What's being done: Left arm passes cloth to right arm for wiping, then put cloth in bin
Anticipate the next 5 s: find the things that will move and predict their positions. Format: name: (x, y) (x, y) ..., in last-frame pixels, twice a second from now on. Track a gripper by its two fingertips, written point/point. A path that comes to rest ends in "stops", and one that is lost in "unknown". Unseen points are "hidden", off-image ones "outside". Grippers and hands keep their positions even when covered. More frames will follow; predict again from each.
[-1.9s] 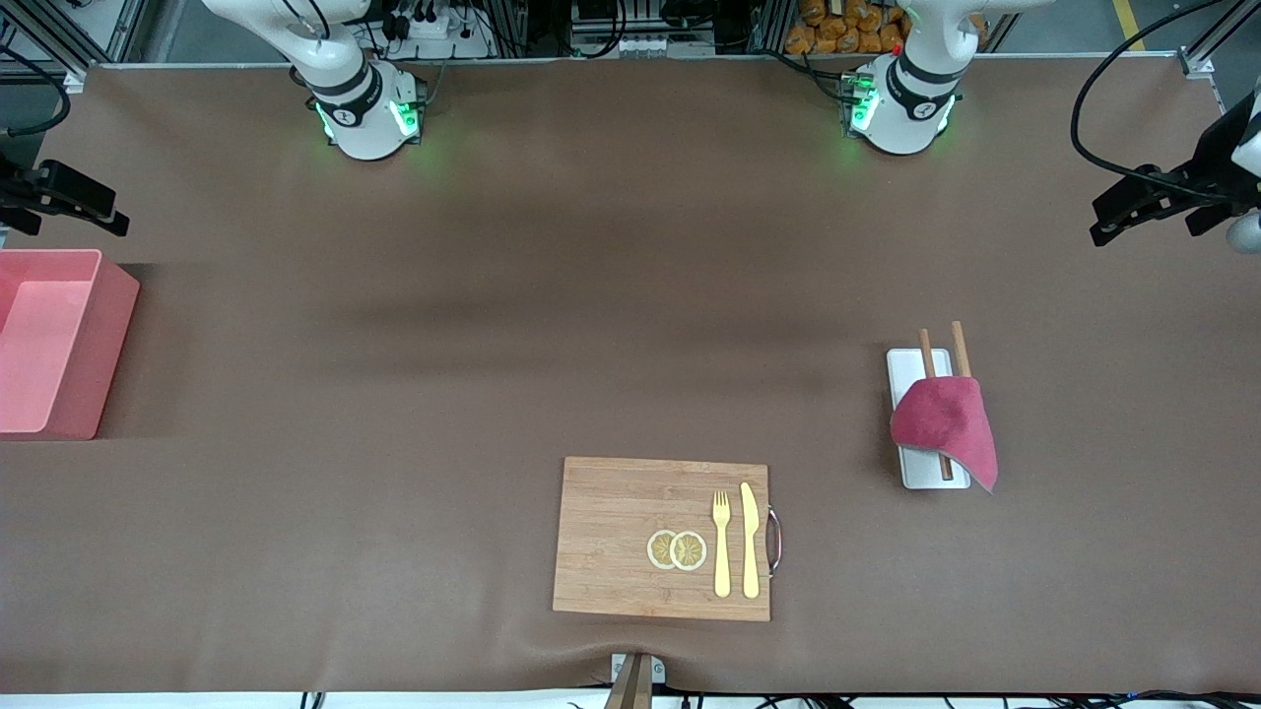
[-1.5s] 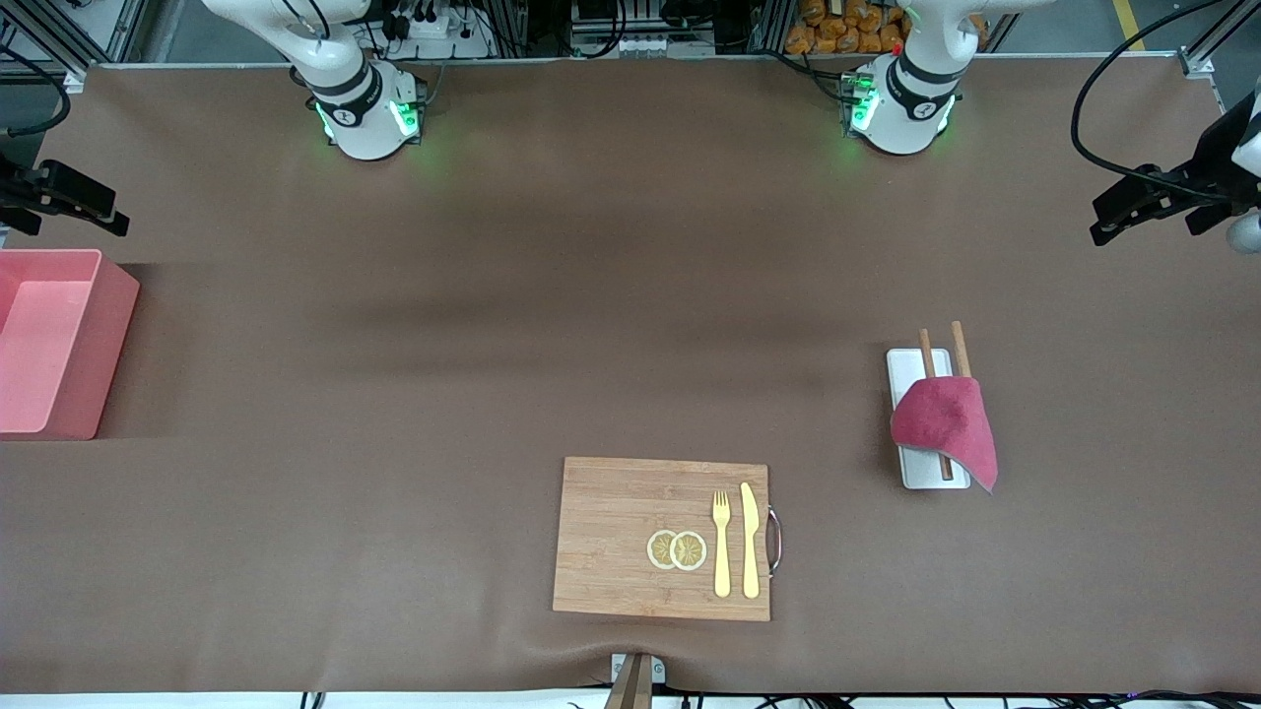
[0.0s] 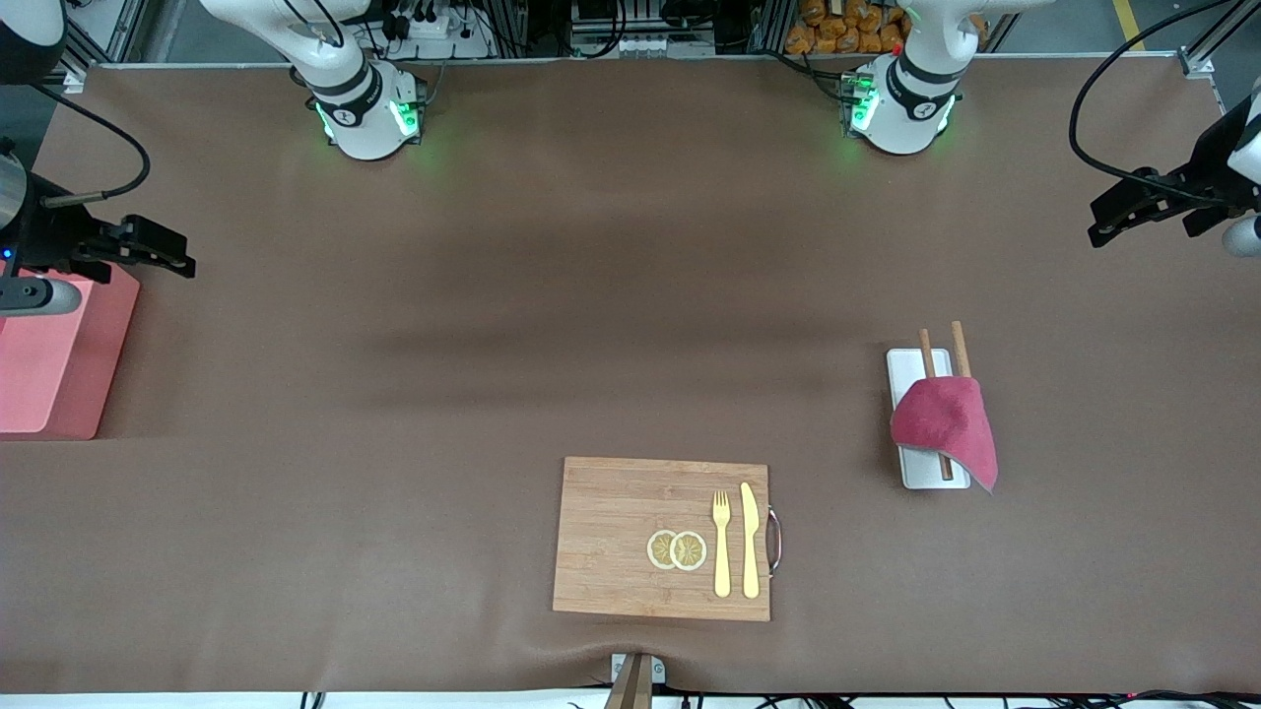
pink cloth: (948, 421) (948, 421) (948, 421) (948, 421) (948, 421) (944, 421) (939, 421) (935, 421) (816, 409) (670, 398) (584, 392)
robot's left gripper: (1096, 240)/(1184, 230) (1066, 289)/(1149, 282) (952, 385)/(1016, 383) (938, 401)/(997, 401) (942, 409)/(980, 410) (944, 409)/(980, 410) (963, 411)/(964, 411) (958, 411)/(959, 411) (829, 385)/(831, 385) (659, 371)/(660, 371) (541, 377)/(542, 376)
robot's right gripper: (114, 275)/(191, 270) (147, 325)/(222, 316) (177, 378)/(247, 370) (244, 399)/(306, 391) (291, 405)/(345, 401) (262, 414)/(313, 417) (282, 409)/(330, 418) (301, 403)/(343, 421) (340, 390)/(383, 416) (370, 375)/(411, 411) (424, 363)/(464, 405)

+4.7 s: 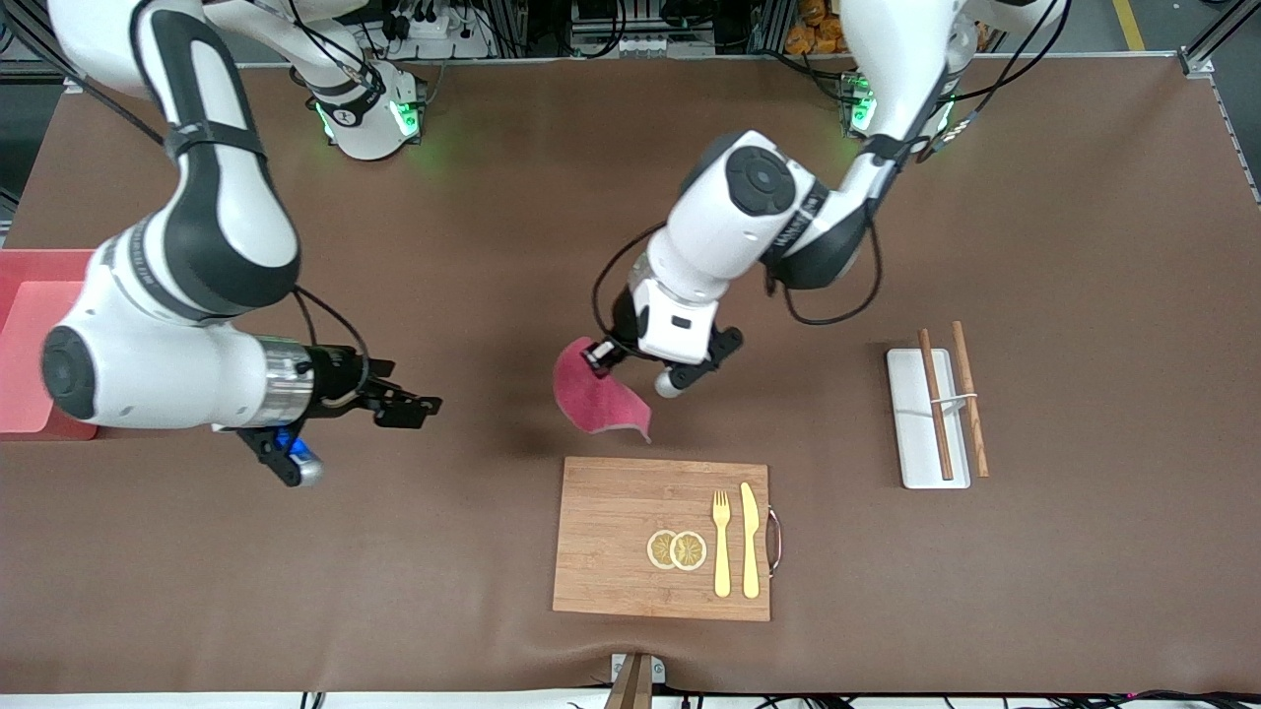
pink cloth: (597, 394) (572, 391) (548, 387) (522, 385) (478, 402) (451, 391) (372, 395) (192, 394) (119, 377) (183, 390) (313, 408)
robot's left gripper: (594, 372)/(595, 371) (530, 378)/(531, 377) (513, 371)/(514, 370) (514, 374)/(514, 370) (546, 392)/(557, 350) (681, 372)/(719, 323) (874, 332)/(932, 296) (963, 275)/(1038, 247) (1016, 245)/(1095, 223) (1039, 264)/(1119, 246) (1061, 273)/(1140, 256)
robot's right gripper: (396, 369)/(439, 403) (436, 366)/(469, 416) (484, 361)/(513, 414) (495, 381)/(507, 396) (456, 388)/(457, 388) (437, 381)/(438, 382) (338, 405)/(339, 406) (145, 386)/(146, 387) (91, 368)/(92, 368) (165, 394)/(166, 394) (303, 426)/(304, 426)

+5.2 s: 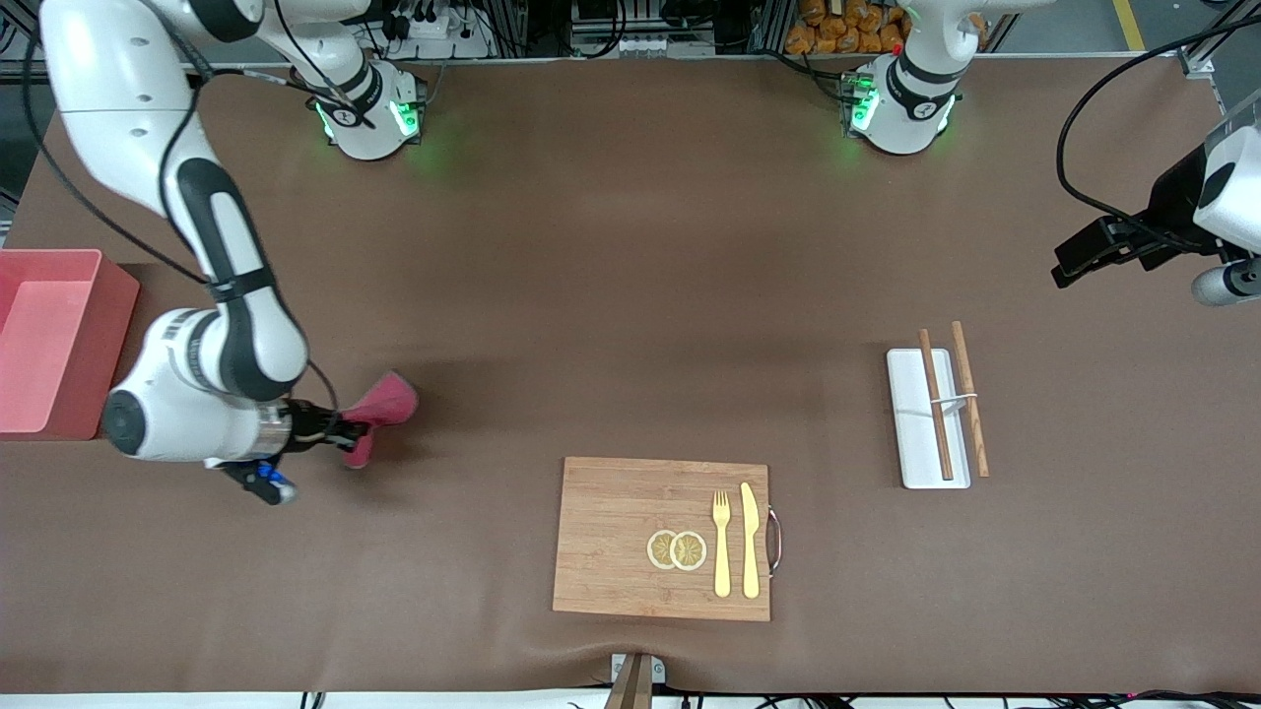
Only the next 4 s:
pink cloth: (376, 414) (358, 403) (189, 332) (58, 292) (13, 310) (28, 368) stops
robot's left gripper: (1060, 280)/(1139, 263) (1059, 280)/(1138, 263) (1058, 280)/(1137, 263) (1058, 280)/(1136, 263) (1057, 279)/(1136, 263) (1057, 279)/(1136, 263) (1059, 271)/(1139, 254) (1060, 240)/(1140, 224) (1052, 234)/(1133, 220)
robot's right gripper: (363, 426)/(364, 427) (352, 399)/(353, 399) (168, 326)/(169, 326) outside outside outside outside/(61, 342) (62, 299)/(138, 302) (73, 242)/(150, 251)

